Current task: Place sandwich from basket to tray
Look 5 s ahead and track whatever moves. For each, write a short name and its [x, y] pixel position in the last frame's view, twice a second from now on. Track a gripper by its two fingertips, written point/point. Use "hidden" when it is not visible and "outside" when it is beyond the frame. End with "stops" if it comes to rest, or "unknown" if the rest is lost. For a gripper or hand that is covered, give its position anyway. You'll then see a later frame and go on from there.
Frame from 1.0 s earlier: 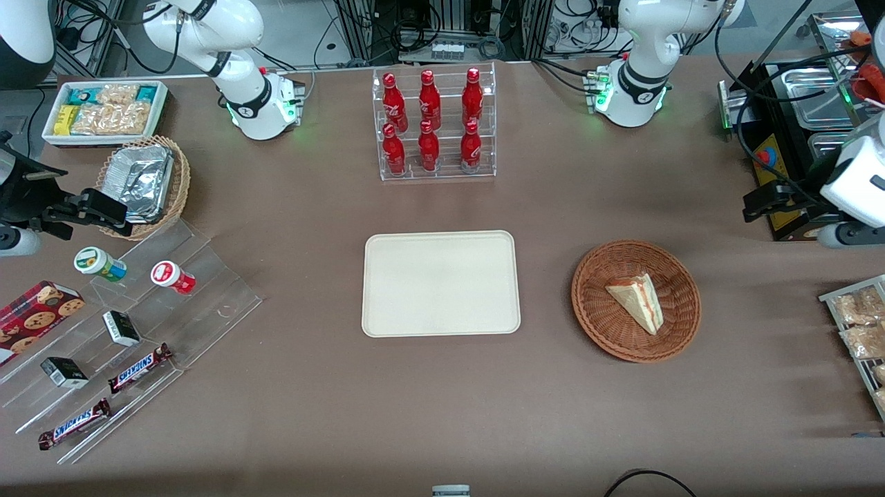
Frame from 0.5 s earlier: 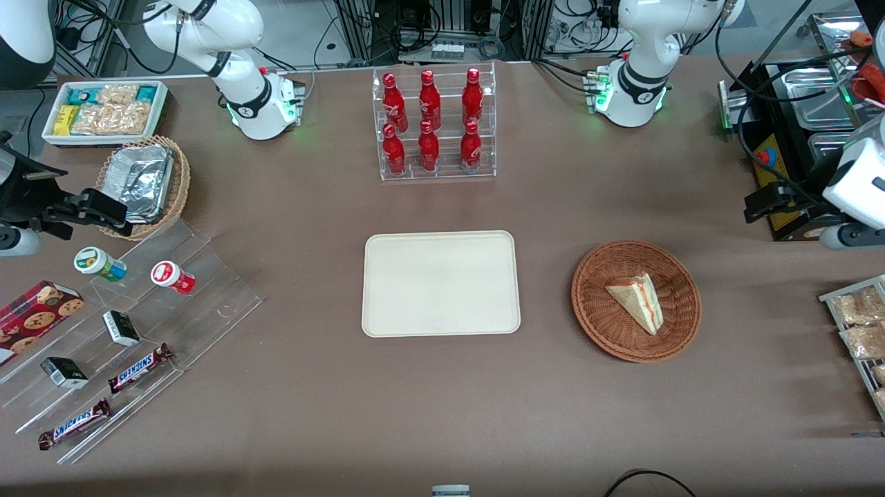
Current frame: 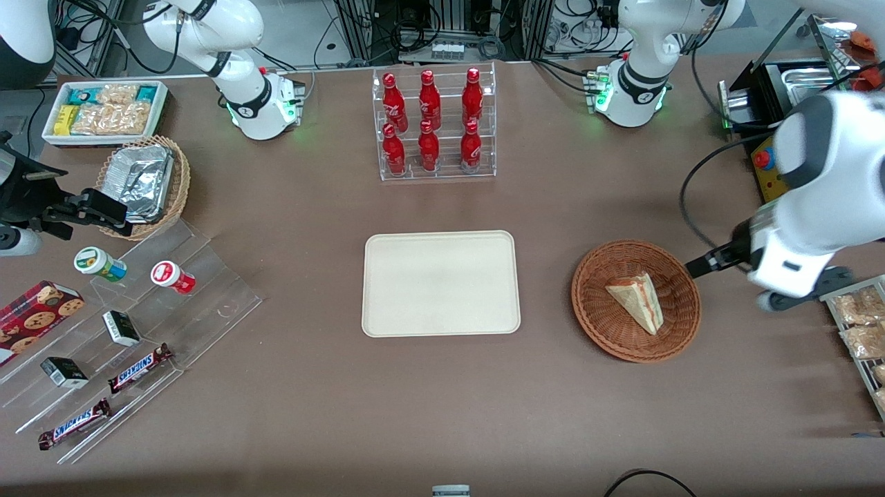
triangular sandwich: [637, 301] [637, 301] [637, 301] [637, 301] [637, 297] [621, 290] [533, 278] [456, 272] [446, 274] [436, 276] [436, 276]
gripper: [691, 271]/[735, 252] [650, 298]/[678, 271] [639, 299]/[662, 273] [630, 300]/[653, 274] [637, 297]/[645, 289] [626, 277]/[632, 273] [521, 250]/[528, 248] [453, 250]/[459, 250] [437, 257]/[443, 257] [431, 262]/[443, 261] [432, 258]/[472, 250]

